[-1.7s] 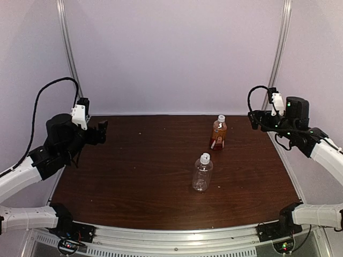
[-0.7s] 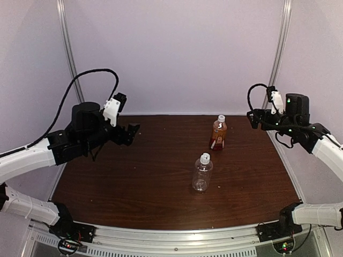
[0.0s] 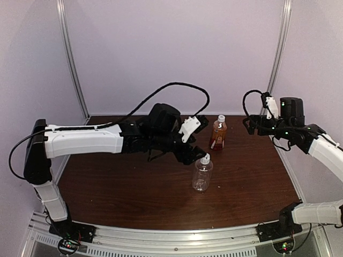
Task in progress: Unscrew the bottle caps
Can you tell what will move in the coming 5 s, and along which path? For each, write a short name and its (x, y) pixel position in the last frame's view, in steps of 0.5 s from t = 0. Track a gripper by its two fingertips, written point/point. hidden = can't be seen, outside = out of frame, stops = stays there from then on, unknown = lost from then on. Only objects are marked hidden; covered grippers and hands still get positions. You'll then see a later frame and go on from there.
clear plastic bottle: (202, 175) (202, 175) (203, 175) (197, 159) (190, 138) (191, 145) (187, 147) (185, 147) (185, 148) (185, 147) (185, 145)
white bottle cap: (205, 158) (206, 158) (206, 158) (193, 140) (176, 117) (175, 121) (172, 123) (170, 124) (168, 124) stops
robot's left gripper: (195, 141)/(205, 155) (204, 155)/(211, 166) (207, 157)/(211, 162) (197, 140)/(201, 145) (180, 113)/(184, 115) (181, 121)/(185, 123) (179, 124)/(182, 126) (176, 124)/(179, 125) (175, 125)/(178, 126) (173, 126)/(175, 127) (171, 124)/(174, 126)
robot's right gripper: (243, 121)/(261, 121) (242, 124)/(260, 123) (242, 127)/(260, 126) (238, 128)/(253, 126) (215, 138)/(224, 127) (192, 150)/(200, 132) (186, 156)/(192, 139) (183, 155)/(191, 136) (181, 156)/(189, 137) (179, 157)/(186, 138) (177, 156)/(184, 140)

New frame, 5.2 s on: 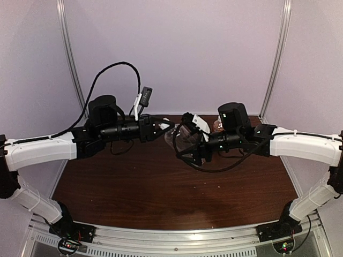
clear plastic bottle: (185, 144) (183, 147) (185, 157) (184, 156) (184, 157) (184, 153) (186, 144) (189, 143) (187, 153) (186, 157) (186, 158)
white bottle cap: (165, 124) (164, 127) (165, 138) (167, 132) (167, 132) (167, 128) (169, 122) (173, 122) (170, 132) (169, 134) (169, 135)
robot's left gripper: (171, 124)/(174, 125) (168, 125)/(172, 128) (160, 116)/(164, 131) (171, 123)/(171, 138) (175, 126)/(173, 136) (175, 125)/(174, 131) (173, 116)/(177, 118) (166, 114)/(176, 115) (159, 104)/(164, 118) (174, 121)/(170, 139) (176, 127)/(172, 138)
robot's right gripper: (177, 155)/(183, 140) (177, 157)/(181, 145) (180, 168)/(180, 157) (180, 167)/(178, 157) (180, 167)/(177, 157) (180, 165)/(178, 155) (180, 152)/(185, 142) (182, 151)/(187, 142) (182, 164)/(182, 153) (183, 169)/(178, 159) (183, 169)/(178, 160)

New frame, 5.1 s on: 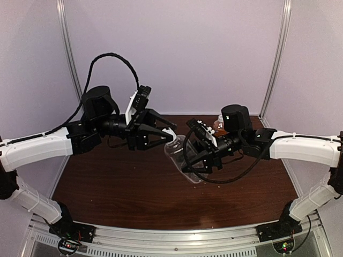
clear plastic bottle: (186, 158) (185, 150) (185, 145) (189, 144) (187, 153) (187, 155) (187, 156) (184, 146) (185, 140) (184, 145) (186, 151)
white bottle cap: (169, 135) (168, 128) (168, 123) (171, 122) (169, 131) (170, 131) (171, 131) (169, 120) (168, 117) (168, 122) (170, 128)
robot's left gripper: (176, 127)/(172, 138) (173, 123)/(172, 129) (168, 114)/(172, 115) (161, 107)/(172, 112) (160, 104)/(164, 122) (178, 127)/(173, 142) (177, 126)/(173, 136) (175, 118)/(176, 123) (171, 112)/(176, 113) (167, 108)/(181, 118) (163, 104)/(167, 120)
robot's right gripper: (183, 169)/(178, 160) (180, 164)/(178, 154) (178, 150)/(181, 141) (182, 152)/(185, 143) (182, 164)/(180, 154) (183, 166)/(178, 158) (183, 167)/(178, 158) (179, 157)/(178, 149) (178, 148)/(181, 139) (179, 154)/(180, 146) (181, 163)/(178, 154)

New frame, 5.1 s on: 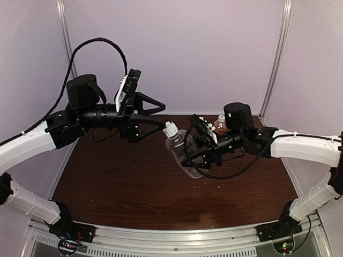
clear plastic bottle: (186, 153) (188, 154) (188, 152) (186, 142) (187, 137) (189, 144) (188, 149) (189, 150) (189, 150) (189, 146) (188, 135)
white bottle cap: (170, 129) (172, 129) (172, 127) (171, 116) (171, 112) (173, 118) (173, 123) (175, 123) (176, 122) (175, 118) (173, 109)
robot's left gripper: (165, 108)/(165, 126) (179, 122)/(172, 139) (179, 125)/(175, 134) (175, 112)/(177, 116) (173, 109)/(181, 111) (171, 106)/(181, 112) (178, 112)/(175, 127) (187, 121)/(179, 133) (183, 117)/(177, 126) (178, 112)/(177, 117) (175, 105)/(181, 106)
robot's right gripper: (182, 164)/(178, 155) (185, 166)/(179, 157) (185, 165)/(179, 157) (179, 150)/(179, 142) (180, 143)/(184, 135) (181, 151)/(184, 142) (183, 161)/(180, 152) (185, 162)/(179, 153) (185, 162)/(179, 153) (181, 154)/(179, 146) (180, 142)/(184, 134)

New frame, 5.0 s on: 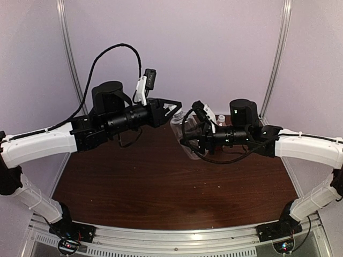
clear plastic bottle: (188, 134) (187, 141) (187, 144) (188, 147) (188, 147) (187, 142) (187, 136) (186, 135) (185, 137) (186, 144) (186, 145)
white bottle cap: (173, 109) (172, 114) (173, 118) (174, 120) (175, 119) (174, 114) (173, 109) (172, 108) (173, 110) (174, 115) (173, 115)
robot's left gripper: (176, 105)/(181, 106) (177, 106)/(184, 108) (175, 104)/(180, 112) (178, 108)/(173, 123) (183, 114)/(178, 123) (180, 108)/(180, 113) (176, 105)/(181, 105) (176, 104)/(183, 105) (168, 97)/(178, 101) (172, 102)/(170, 117) (180, 110)/(175, 121)
robot's right gripper: (181, 142)/(184, 134) (180, 150)/(182, 142) (181, 153)/(181, 145) (183, 158)/(179, 150) (184, 159)/(179, 150) (181, 151)/(179, 143) (180, 143)/(183, 135) (179, 143)/(181, 135) (180, 145)/(180, 137) (182, 154)/(178, 145) (182, 157)/(178, 149)

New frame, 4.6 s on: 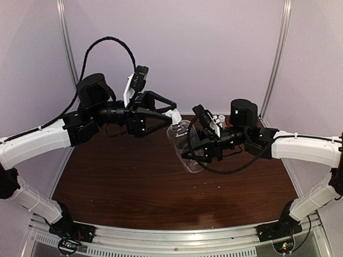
white bottle cap: (174, 116) (172, 115) (171, 114) (163, 118) (150, 137) (136, 157) (133, 166) stops
robot's left gripper: (175, 106)/(171, 120) (181, 111)/(176, 121) (179, 112)/(176, 117) (164, 93)/(165, 95) (143, 110)/(148, 112) (129, 149)/(135, 151) (129, 162)/(135, 164) (132, 163)/(137, 165) (128, 162)/(140, 166) (129, 147)/(145, 152) (136, 123)/(146, 133)
robot's right gripper: (182, 155)/(178, 147) (182, 157)/(178, 149) (182, 157)/(178, 149) (179, 153)/(179, 145) (182, 148)/(182, 140) (182, 147)/(182, 139) (182, 149)/(183, 141) (183, 152)/(183, 144) (183, 152)/(183, 145) (183, 153)/(184, 146) (183, 157)/(182, 150)

